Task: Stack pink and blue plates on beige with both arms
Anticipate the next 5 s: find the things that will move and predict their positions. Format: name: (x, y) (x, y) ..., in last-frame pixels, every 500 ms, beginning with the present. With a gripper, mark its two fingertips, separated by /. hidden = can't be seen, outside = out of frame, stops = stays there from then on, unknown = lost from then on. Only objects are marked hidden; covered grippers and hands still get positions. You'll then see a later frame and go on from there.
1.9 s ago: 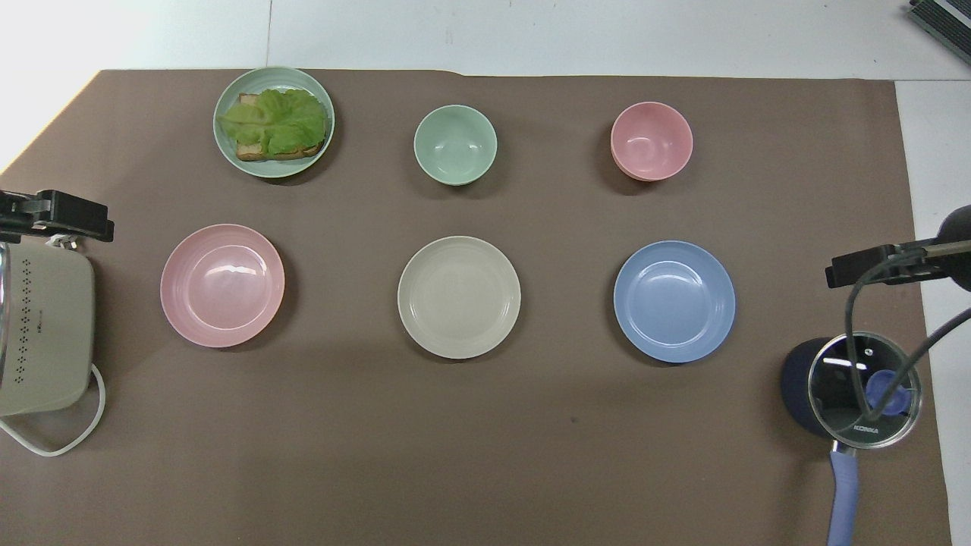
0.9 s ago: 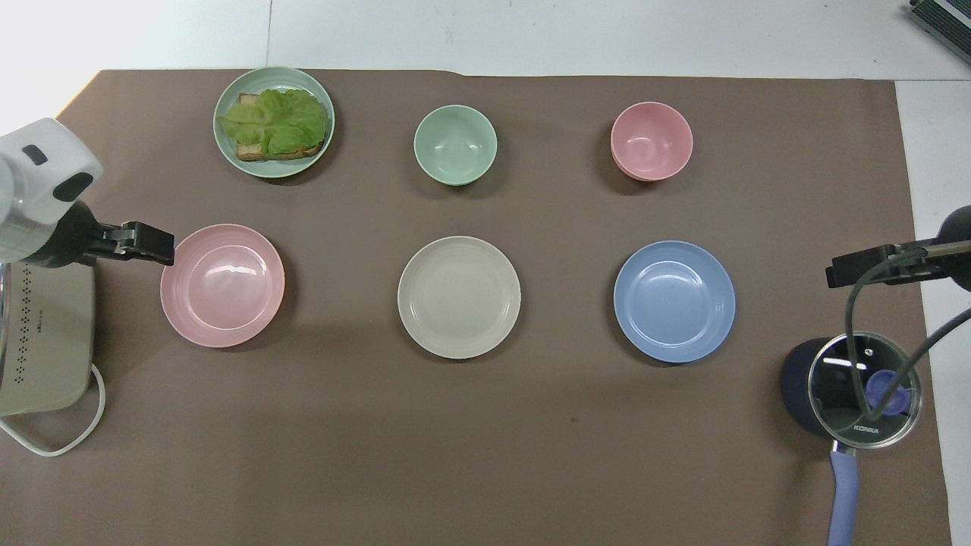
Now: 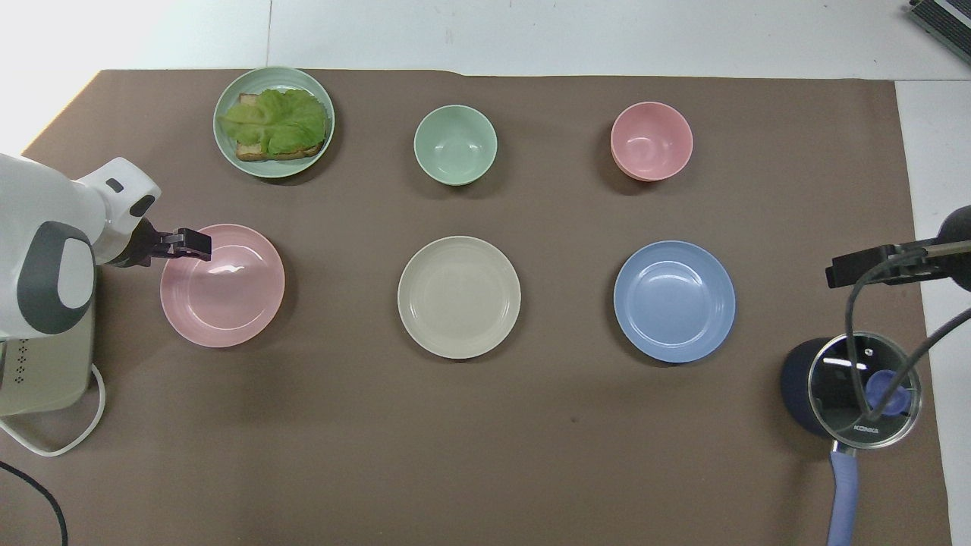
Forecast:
pink plate: (223, 285) (223, 285) (223, 285) (228, 284) (233, 290) (350, 282) (425, 277) (455, 292) stops
robot's left gripper: (204, 252)/(147, 257) (195, 259)/(142, 267) (197, 281)/(147, 289) (173, 289)/(168, 290) (160, 291)/(157, 292) (280, 289)/(277, 290) (371, 288)/(368, 289) (393, 287)/(374, 294) (328, 237)/(271, 253) (165, 207)/(90, 206) (112, 212)/(29, 207)

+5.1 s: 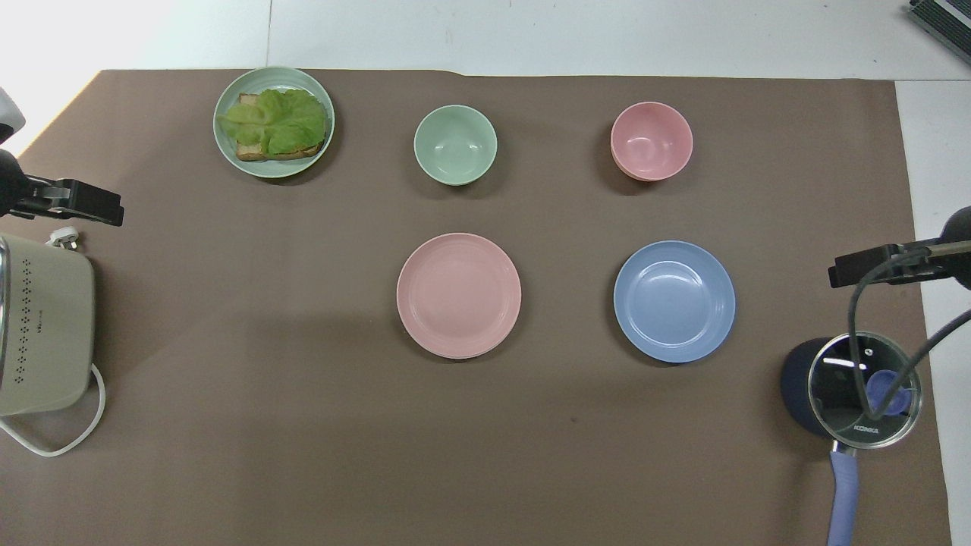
blue plate: (674, 302) (674, 302) (674, 302) (674, 302) (667, 300) (661, 291) (650, 270) (564, 274) (490, 288) (463, 294) (460, 294)
robot's right gripper: (916, 269)/(834, 276) (905, 252)/(825, 259) (809, 258)/(747, 263) (755, 282)/(705, 287) (727, 291)/(714, 293) (719, 291)/(717, 291) (715, 267)/(713, 267) (617, 268)/(614, 268) (542, 291)/(540, 291) (529, 289)/(526, 289) (548, 285)/(512, 282)

